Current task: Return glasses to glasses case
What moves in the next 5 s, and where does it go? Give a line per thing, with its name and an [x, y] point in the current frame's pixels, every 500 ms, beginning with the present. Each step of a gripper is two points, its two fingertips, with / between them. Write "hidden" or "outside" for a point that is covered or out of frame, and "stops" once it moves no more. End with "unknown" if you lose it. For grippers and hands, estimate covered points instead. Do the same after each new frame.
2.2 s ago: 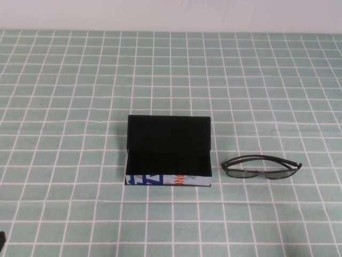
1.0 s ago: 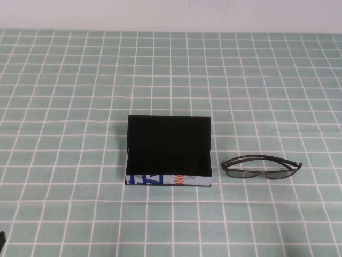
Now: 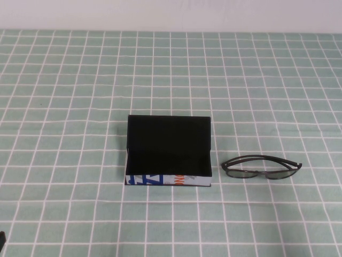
robot's right gripper: outside outside outside outside outside outside [273, 148]/[274, 145] [249, 176]/[250, 148] [259, 178]/[263, 151] [259, 184]/[263, 160] [259, 183]/[262, 167]

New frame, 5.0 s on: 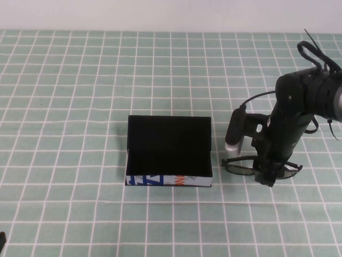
black-framed glasses: [262, 168] [263, 165] [218, 148] [179, 142] [171, 162] [169, 167] [169, 168] [169, 170] stops
robot's left gripper: [1, 242]/[1, 242] [1, 242]/[1, 242] [1, 242]/[1, 242] [1, 242]/[1, 242] [1, 242]/[1, 242] [1, 242]/[1, 242] [1, 242]/[1, 242] [1, 242]/[1, 242] [1, 242]/[1, 242] outside outside
robot's right gripper: [259, 183]/[262, 167] [260, 178]/[262, 166] [234, 134]/[239, 121] [175, 150]/[177, 137] [169, 169]/[171, 156] [169, 168]/[170, 155] [167, 168]/[168, 149] [164, 142]/[165, 139] [169, 84]/[170, 84] [176, 78]/[176, 78] [175, 66]/[175, 66]

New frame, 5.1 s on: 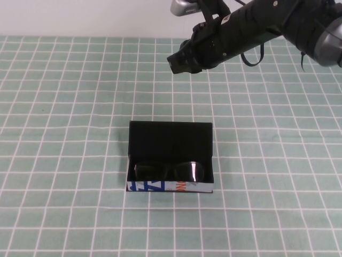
black glasses case: [170, 157] [170, 157] [170, 157] [170, 157] [170, 157] [170, 158] [170, 159] [168, 162] [166, 165] stops
robot's left gripper: outside outside [103, 158]/[103, 158] [162, 189]/[162, 189] [159, 188]/[159, 188] [156, 187]/[156, 187] [157, 187]/[157, 187] [158, 185]/[158, 185] [159, 186]/[159, 186] [164, 168]/[164, 168] [90, 153]/[90, 153]
robot's right gripper: [175, 65]/[175, 65] [178, 73]/[178, 73] [187, 72]/[187, 72] [187, 101]/[187, 101] [187, 111]/[188, 111] [182, 122]/[182, 122] [177, 124]/[177, 124] [166, 142]/[166, 142] [170, 165]/[170, 165] [174, 145]/[174, 145] [261, 24]/[261, 24]

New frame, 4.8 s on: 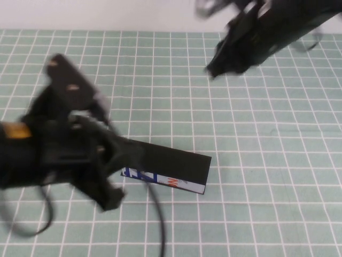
robot's left gripper: [141, 154]/[141, 154] outside outside outside outside outside outside outside outside stops
robot's right gripper: [215, 75]/[215, 75] [337, 23]/[338, 23] outside outside outside outside outside outside outside outside outside

